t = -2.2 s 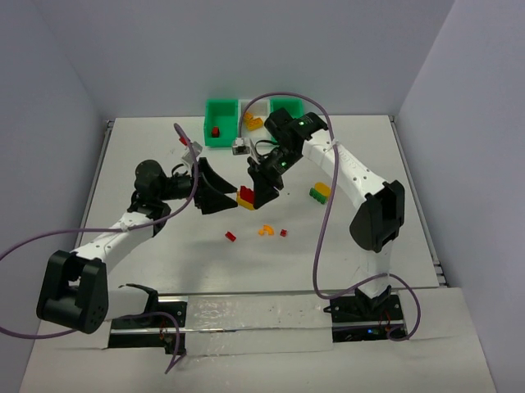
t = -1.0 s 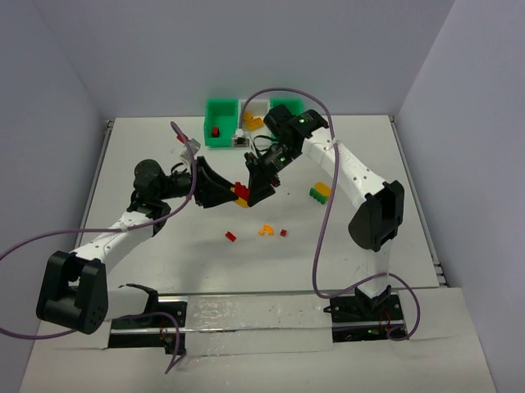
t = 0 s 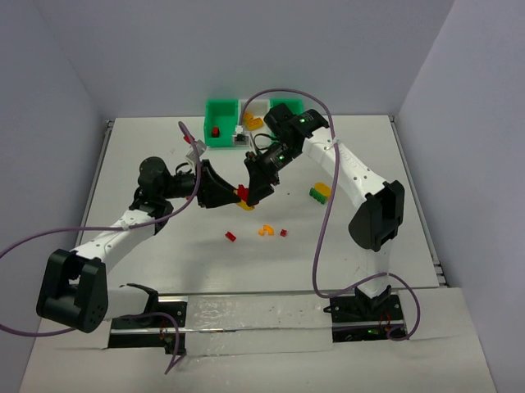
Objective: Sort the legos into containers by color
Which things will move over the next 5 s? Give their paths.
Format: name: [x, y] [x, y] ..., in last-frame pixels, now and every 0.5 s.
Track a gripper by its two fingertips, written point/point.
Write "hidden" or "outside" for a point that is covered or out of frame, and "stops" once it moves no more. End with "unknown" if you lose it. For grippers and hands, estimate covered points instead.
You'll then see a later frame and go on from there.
large red lego brick: [246, 194] [248, 196] [271, 153] [287, 152] [296, 150] [274, 131] [236, 115] [228, 117] [222, 116] [220, 121] [220, 121]
long yellow lego piece: [244, 202] [244, 204] [234, 206] hidden hidden [258, 133] [258, 133] hidden hidden hidden [258, 133]
robot's left gripper: [240, 192]/[241, 197] [241, 194]/[241, 199] [229, 200]/[230, 204] [231, 119]/[237, 122] [241, 109]/[248, 112] [219, 93]/[239, 99] [123, 126]/[152, 128] [134, 156]/[159, 154] [135, 155]/[160, 153] [142, 156]/[166, 156] [165, 159]/[188, 164]
robot's right gripper: [247, 205]/[247, 198] [246, 202]/[246, 197] [264, 162]/[266, 158] [286, 161]/[291, 158] [294, 159]/[301, 156] [276, 128]/[284, 125] [226, 122]/[234, 120] [222, 113]/[230, 112] [211, 115]/[231, 112] [222, 125]/[244, 113] [312, 152]/[330, 137]

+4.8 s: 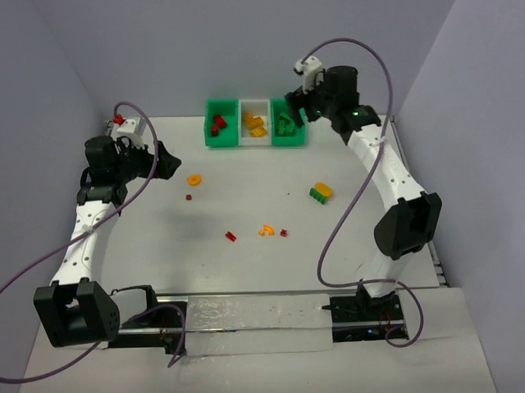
green lego plate: [317, 196] [317, 196] [318, 196] [318, 196] [307, 184] [268, 197] [262, 206] hidden hidden [250, 201] [240, 176]
rounded yellow lego brick: [323, 190] [323, 190] [324, 191] [325, 192] hidden [270, 187] hidden hidden hidden [244, 196] [234, 169]
robot's left gripper: [157, 157]/[180, 160] [179, 161]/[201, 169] [184, 163]/[206, 171] [190, 165]/[210, 169] [206, 174]/[221, 175] [239, 189]/[250, 190] [250, 197]/[260, 198] [257, 200]/[263, 200] [261, 204]/[263, 204] [250, 196]/[252, 195] [228, 169]/[230, 171]
robot's right gripper: [286, 115]/[306, 99] [318, 189]/[334, 174] [318, 200]/[334, 186] [321, 202]/[331, 193] [314, 194]/[321, 181] [279, 201]/[277, 184] [275, 207]/[270, 189] [272, 212]/[265, 195] [272, 212]/[265, 194] [272, 206]/[269, 176] [272, 184]/[282, 168]

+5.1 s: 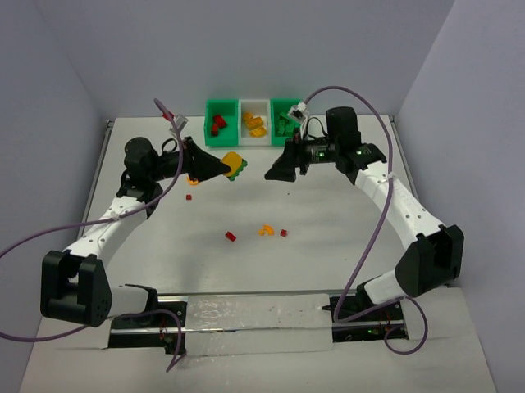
green lego plate: [238, 170] [246, 173] [246, 173] [247, 174] [248, 182] [257, 179] [287, 116] hidden [281, 124] stops
rounded yellow lego brick: [231, 163] [240, 165] [241, 165] [242, 166] [234, 158] [217, 141] [209, 140] [206, 145] [217, 134] [245, 113] [252, 118]
robot's left gripper: [228, 164]/[230, 167] [239, 166]/[239, 168] [239, 165]/[239, 167] [239, 168]/[239, 169] [240, 170]/[240, 171] [215, 136]/[216, 137] [204, 143]/[210, 144] [200, 147]/[207, 148] [213, 135]/[219, 137] [242, 114]/[249, 116] [244, 100]/[258, 106]
robot's right gripper: [265, 176]/[272, 166] [248, 162]/[247, 160] [247, 174]/[247, 172] [246, 174]/[247, 172] [247, 173]/[247, 172] [254, 183]/[256, 181] [284, 111]/[292, 109] [279, 112]/[288, 110] [272, 113]/[294, 107] [299, 96]/[327, 88] [306, 139]/[333, 130]

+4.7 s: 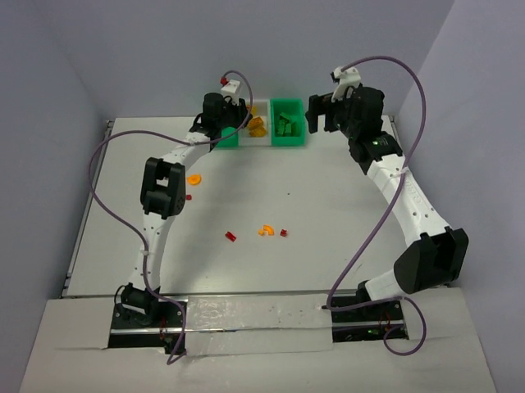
rounded yellow lego brick: [249, 112] [253, 121] [256, 125] stops
orange lego disc: [194, 179] [194, 179] [194, 179] [194, 179] [195, 179] [195, 179] [200, 183] [233, 135] [251, 115] [251, 119] [249, 124]
robot's left gripper: [245, 113]/[252, 115] [241, 97]/[257, 103] [170, 112]/[186, 122] [187, 171]/[199, 181] [189, 174]/[199, 187] [192, 173]/[198, 183] [197, 182]/[200, 189] [229, 145]/[234, 152] [247, 110]/[254, 115] [242, 105]/[257, 115] [219, 137]/[223, 154]
robot's right gripper: [307, 114]/[335, 106] [305, 141]/[331, 132] [301, 159]/[325, 148] [300, 163]/[323, 152] [301, 166]/[324, 155] [302, 168]/[324, 156] [301, 169]/[324, 157] [302, 168]/[324, 157] [303, 175]/[325, 165] [304, 180]/[326, 170] [304, 186]/[325, 174]

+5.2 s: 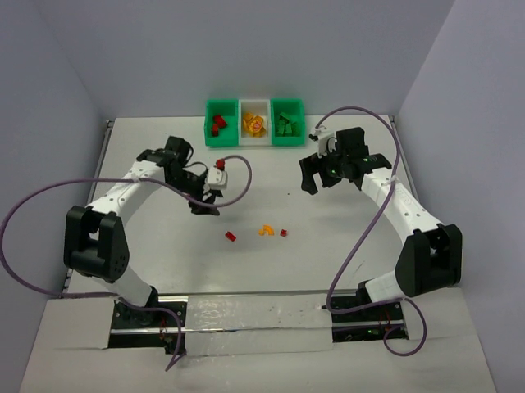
small oblong red lego: [231, 236] [231, 236] [231, 236] [228, 202] [224, 152] hidden hidden [229, 131] stops
robot's left gripper: [223, 197]/[220, 214] [236, 227]/[228, 242] [233, 229]/[227, 242] [230, 233]/[228, 236] [203, 121]/[205, 123] [211, 114]/[214, 115] [209, 104]/[223, 111] [185, 100]/[204, 109] [183, 121]/[201, 128] stops
robot's right gripper: [303, 187]/[324, 175] [304, 193]/[325, 181] [304, 193]/[325, 182] [304, 195]/[324, 184] [302, 196]/[322, 185] [300, 197]/[320, 187] [288, 203]/[307, 190] [272, 225]/[286, 212] [267, 237]/[279, 225] [268, 235]/[277, 226] [269, 230]/[273, 227]

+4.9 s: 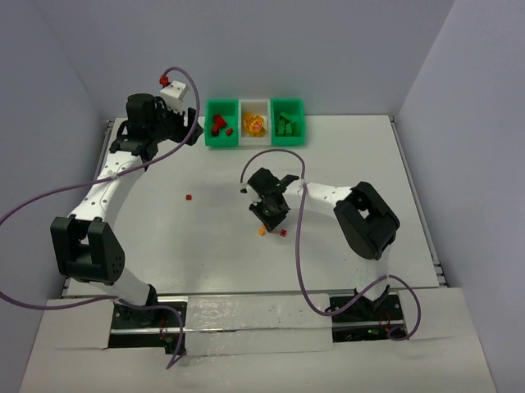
curved orange lego: [267, 228] [268, 197] hidden [258, 120] [258, 120] [258, 120] [258, 120] [258, 120] [258, 120] [258, 120] hidden
robot's left gripper: [184, 122]/[203, 129] [181, 120]/[205, 130] [176, 118]/[198, 120] [175, 119]/[196, 119] [180, 133]/[200, 136] [178, 152]/[198, 158] [187, 163]/[205, 173] [188, 164]/[205, 173] [187, 164]/[205, 173] [187, 163]/[204, 173] [180, 157]/[199, 163]
robot's right gripper: [269, 230]/[272, 227] [271, 200]/[275, 197] [256, 123]/[260, 120] [251, 118]/[262, 113] [248, 119]/[267, 109] [268, 138]/[289, 125] [281, 227]/[295, 211] [279, 237]/[289, 223] [281, 238]/[286, 227] [281, 232]/[283, 228] [232, 128]/[235, 125]

